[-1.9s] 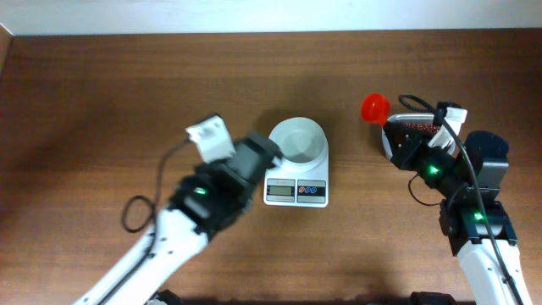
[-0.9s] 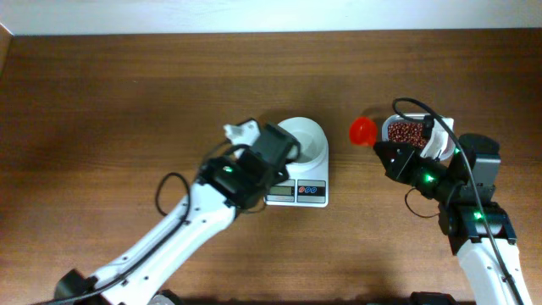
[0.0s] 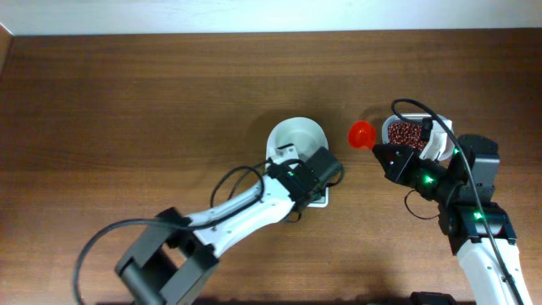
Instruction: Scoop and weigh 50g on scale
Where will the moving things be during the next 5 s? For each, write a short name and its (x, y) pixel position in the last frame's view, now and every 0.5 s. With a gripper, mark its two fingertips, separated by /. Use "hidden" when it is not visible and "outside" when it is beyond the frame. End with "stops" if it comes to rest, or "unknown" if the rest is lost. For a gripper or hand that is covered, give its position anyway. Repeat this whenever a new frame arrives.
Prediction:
robot's left gripper: (295, 189)/(295, 189) (302, 187)/(302, 187) (305, 188)/(305, 188) (305, 188)/(305, 188) (305, 188)/(305, 188) (291, 201)/(291, 201) (224, 174)/(274, 188) (217, 175)/(251, 217) (226, 158)/(251, 202) (218, 151)/(243, 193) (218, 150)/(244, 192)

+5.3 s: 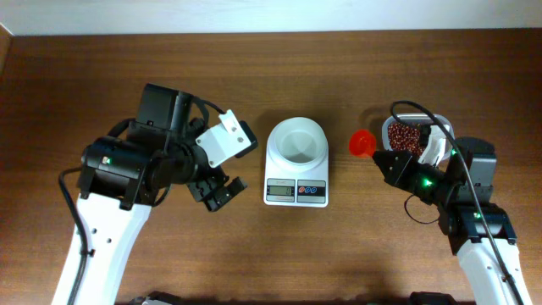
red measuring scoop: (365, 146) (365, 146) (365, 146) (365, 147) (365, 150) (364, 153) (370, 154) (385, 153) (433, 144) (453, 144) (444, 146)
robot's left gripper: (219, 145)/(245, 188) (214, 152)/(239, 192) (223, 156)/(243, 199) stops
robot's right gripper: (376, 155)/(376, 155) (376, 156)/(376, 156) (376, 156)/(376, 156) (376, 156)/(376, 156) (375, 160)/(376, 160) (375, 162)/(375, 162) (374, 166)/(375, 166) (384, 168)/(385, 168) (443, 155)/(443, 155) (458, 150)/(458, 150) (460, 150)/(461, 150)

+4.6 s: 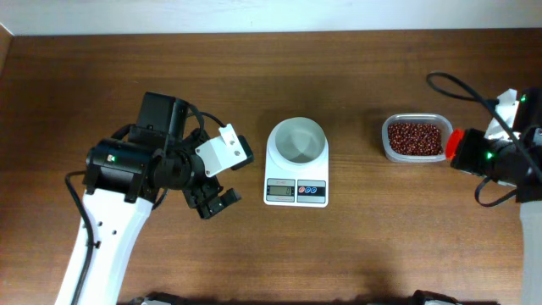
red measuring scoop: (456, 145) (442, 147) (434, 142) (434, 141) (432, 143) (432, 143) (434, 142) (436, 141) (434, 135) (427, 127) (378, 125)
robot's right gripper: (462, 150)/(463, 150) (453, 148)/(454, 148) (439, 135)/(439, 135) (442, 139)/(443, 139) (430, 143)/(430, 143) (441, 145)/(441, 145) (435, 145)/(435, 145) (450, 144)/(450, 144) (452, 139)/(452, 139) (449, 134)/(449, 134) (398, 122)/(398, 122)

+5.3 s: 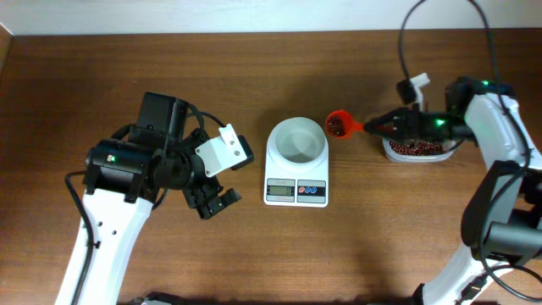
red measuring scoop: (342, 125) (326, 126) (319, 126) (312, 129) (311, 129) (310, 128) (309, 129) (305, 135) (312, 134) (312, 132) (310, 129)
robot's right gripper: (363, 127)/(363, 127) (349, 127)/(349, 128) (338, 127)/(338, 127) (331, 126)/(331, 126) (330, 130)/(330, 130) (330, 127)/(331, 127) (324, 133)/(325, 133) (322, 136)/(322, 135) (329, 133)/(329, 133) stops

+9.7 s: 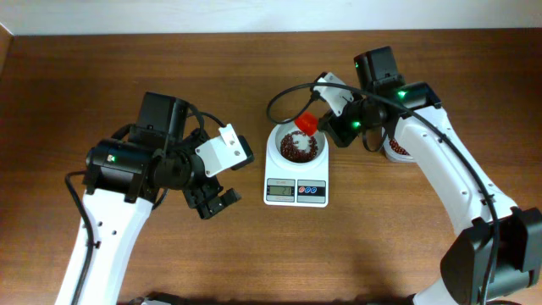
red measuring scoop: (307, 124) (312, 118) (332, 110) (408, 104) (429, 118) hidden hidden hidden (421, 135) (431, 131) (441, 131)
robot's right gripper: (319, 126)/(319, 126) (321, 130)/(321, 129) (338, 105)/(338, 105) (427, 114)/(427, 114) (438, 130)/(438, 130) (438, 138)/(439, 138) (436, 135)/(437, 135) (415, 134)/(415, 134) (420, 137)/(420, 137) (443, 135)/(443, 135) (459, 140)/(459, 140)

